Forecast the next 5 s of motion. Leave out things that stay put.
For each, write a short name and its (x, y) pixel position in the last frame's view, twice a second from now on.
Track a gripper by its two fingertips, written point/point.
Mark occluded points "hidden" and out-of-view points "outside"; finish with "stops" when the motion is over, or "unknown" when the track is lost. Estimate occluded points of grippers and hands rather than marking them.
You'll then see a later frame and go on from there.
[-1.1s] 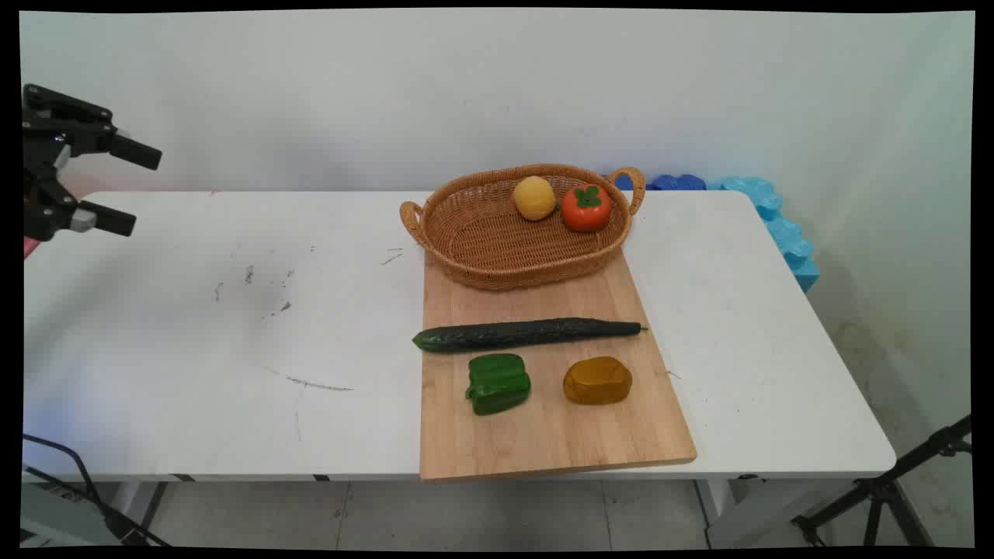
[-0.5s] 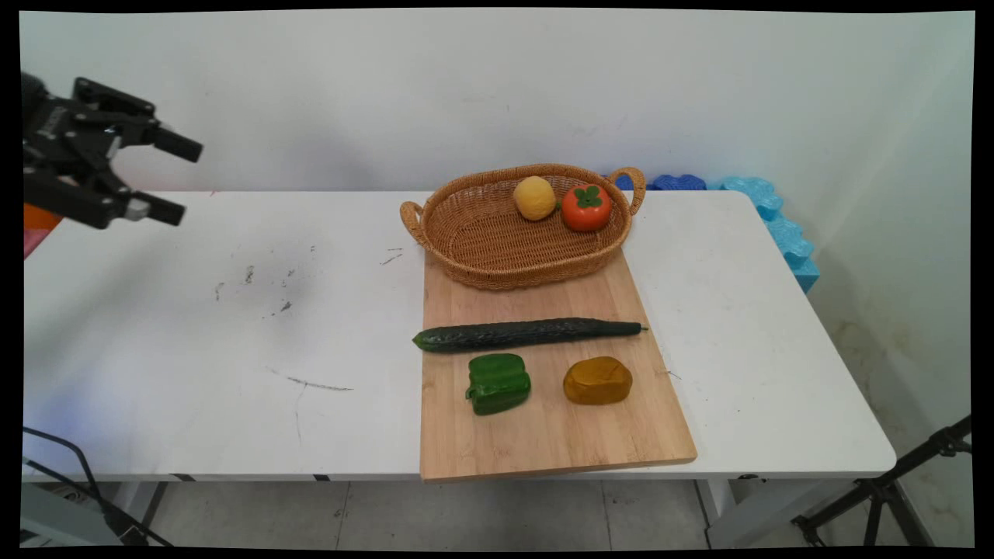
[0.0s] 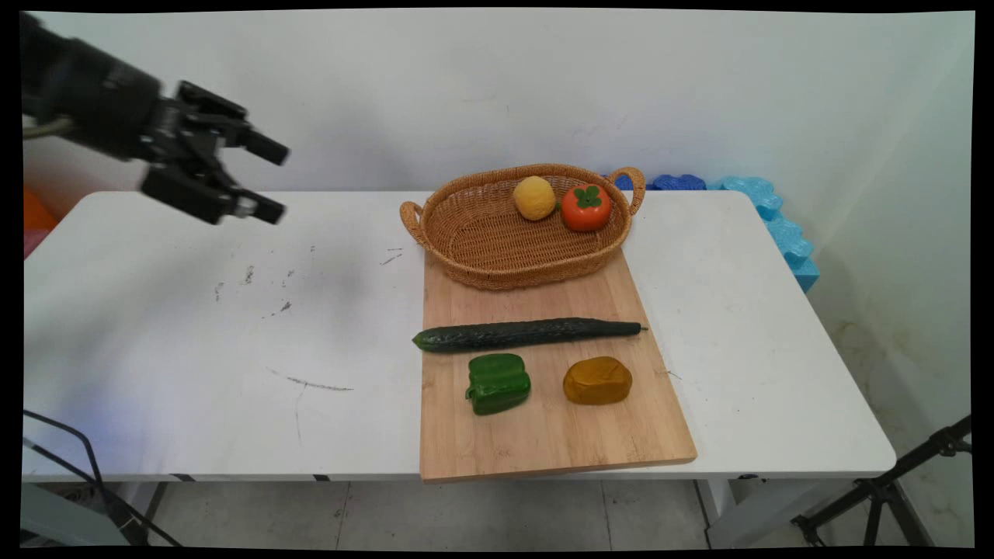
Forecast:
dark green cucumber: (525, 332) (525, 332) (525, 332) (525, 332) (525, 332) (525, 331) (531, 313) (537, 295) (532, 253) (523, 199) (515, 153)
black robot gripper: (286, 155)/(281, 214) (374, 190)/(382, 245) (428, 237)/(440, 290) (451, 274)/(462, 326) (462, 298)/(469, 345) (468, 316)/(469, 353) (470, 302)/(473, 334) (472, 289)/(476, 315) (473, 251)/(475, 274) (475, 202)/(473, 221) (479, 161)/(472, 177)

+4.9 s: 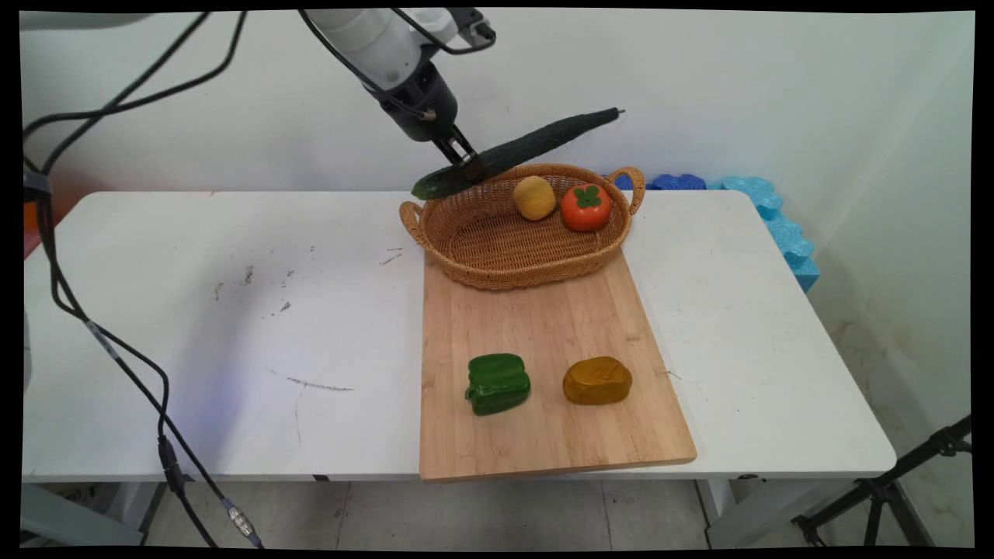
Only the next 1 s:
dark green cucumber: (514, 152) (521, 161) (531, 169)
black robot gripper: (477, 160)/(471, 175) (490, 168)/(484, 184) (505, 180)/(499, 194)

